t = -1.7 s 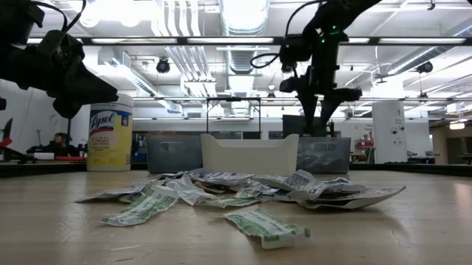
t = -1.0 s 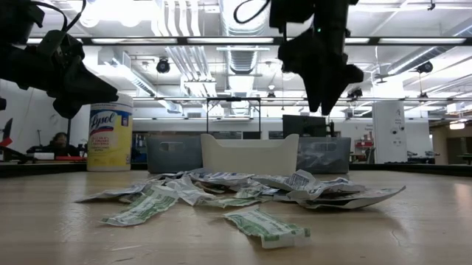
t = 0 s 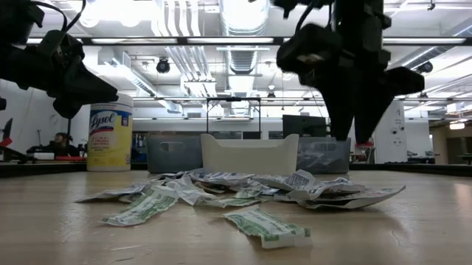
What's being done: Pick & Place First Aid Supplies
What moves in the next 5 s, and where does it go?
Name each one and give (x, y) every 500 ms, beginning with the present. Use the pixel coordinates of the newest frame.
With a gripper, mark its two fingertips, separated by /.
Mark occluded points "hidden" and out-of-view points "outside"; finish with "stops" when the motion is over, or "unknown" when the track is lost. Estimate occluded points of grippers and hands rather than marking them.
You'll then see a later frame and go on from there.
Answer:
small white wipe packet: (338, 185) (338, 185) (338, 185) (339, 187) (343, 188) (345, 176) (346, 145) (343, 110) (332, 96) (322, 105) (317, 127)
small white wipe packet: (369, 191) (369, 191) (369, 191) (369, 191) (369, 191) (373, 192) (378, 192) stops
robot's right gripper: (342, 140)/(360, 144) (337, 157)/(355, 159) (334, 178)/(353, 181) (337, 190)/(355, 193) (349, 192)/(355, 193) (357, 183)/(358, 183) (349, 146)/(350, 146) (353, 108)/(353, 108) (332, 88)/(332, 88) (325, 102)/(326, 102) (314, 121)/(314, 121)

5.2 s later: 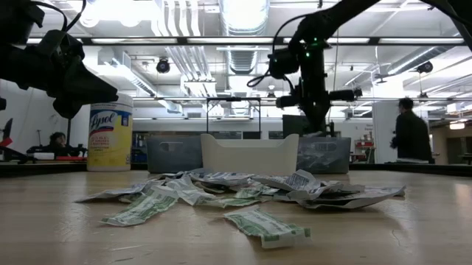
small white wipe packet: (316, 135) (315, 151) (316, 154) stops
small white wipe packet: (378, 192) (378, 192) (378, 192) (378, 192) (378, 192) (378, 192) (378, 192) (378, 192) (375, 191) (370, 178) (364, 149)
robot's right gripper: (316, 132)/(316, 132) (314, 143)/(315, 143) (311, 141)/(319, 140) (320, 126)/(330, 125) (342, 116)/(346, 117) (380, 128)/(381, 130) (393, 161)/(392, 162) (374, 177)/(375, 177) (374, 195)/(376, 195) (371, 191)/(372, 191) (368, 152)/(368, 152)

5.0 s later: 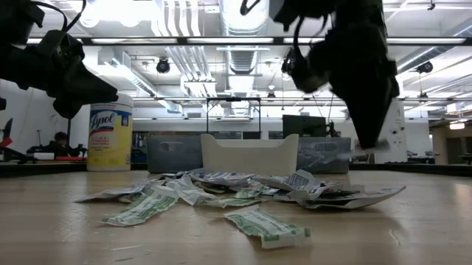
small white wipe packet: (364, 149) (327, 101) (313, 115) (313, 136) (315, 148) (316, 153) stops
robot's right gripper: (368, 152)/(368, 152) (333, 99)/(333, 99) (324, 112)/(324, 112) (313, 130)/(313, 130) (312, 146)/(313, 146) (309, 134)/(319, 134) (308, 117)/(315, 118) (311, 107)/(313, 108) (327, 97)/(327, 97) (345, 93)/(345, 93) (327, 118)/(327, 118)

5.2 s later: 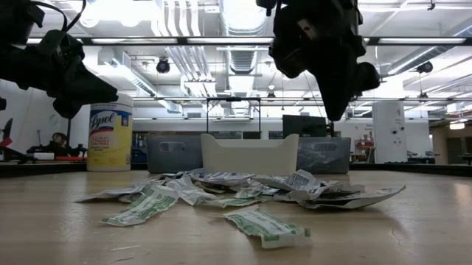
robot's right gripper: (334, 119)/(334, 119) (302, 106)/(302, 106) (302, 107)/(302, 107) (293, 115)/(293, 115) (283, 117)/(283, 117) (244, 103)/(245, 103) (201, 91)/(201, 91) (193, 93)/(200, 104) (193, 143)/(204, 150) (197, 161)/(207, 165) (206, 173)/(216, 176)

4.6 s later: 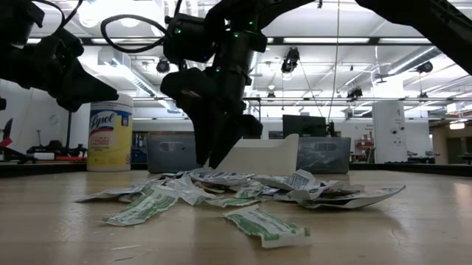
blue and white packet: (195, 174) (193, 173) (192, 172) (190, 171) (181, 171) (220, 159) (268, 127) (296, 91) (307, 122) (310, 140) (313, 146)
robot's left gripper: (115, 101)/(114, 98) (115, 101)/(114, 98) (115, 101)/(114, 98) (115, 101)/(114, 98) (115, 101)/(114, 98) (115, 101)/(114, 98) (115, 101)/(114, 97) (115, 101)/(114, 97) (115, 101)/(114, 97) (116, 98)/(116, 94) (119, 90)/(119, 85)
robot's right gripper: (201, 162)/(211, 165) (207, 179)/(217, 181) (212, 182)/(216, 183) (209, 177)/(209, 177) (194, 159)/(194, 159) (231, 149)/(231, 149) (276, 114)/(276, 114) (304, 83)/(304, 83) (315, 113)/(315, 113) (317, 133)/(317, 133) (316, 129)/(319, 129)

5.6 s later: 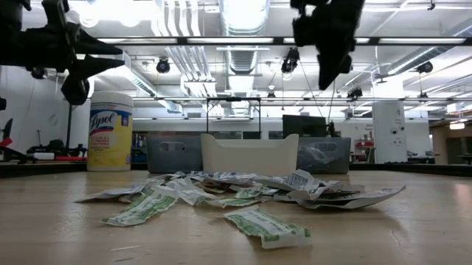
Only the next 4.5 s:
robot's left gripper: (124, 66)/(124, 57) (124, 43)/(123, 34) (135, 26)/(131, 15) (166, 63)/(167, 54) (170, 97)/(171, 90) (156, 154)/(158, 150) (167, 154)/(168, 150) (168, 159)/(168, 156) (156, 194)/(155, 196) (149, 203)/(149, 204)
robot's right gripper: (320, 87)/(320, 90) (346, 94)/(345, 97) (352, 76)/(352, 78) (373, 53)/(372, 56) (384, 54)/(382, 57) stops

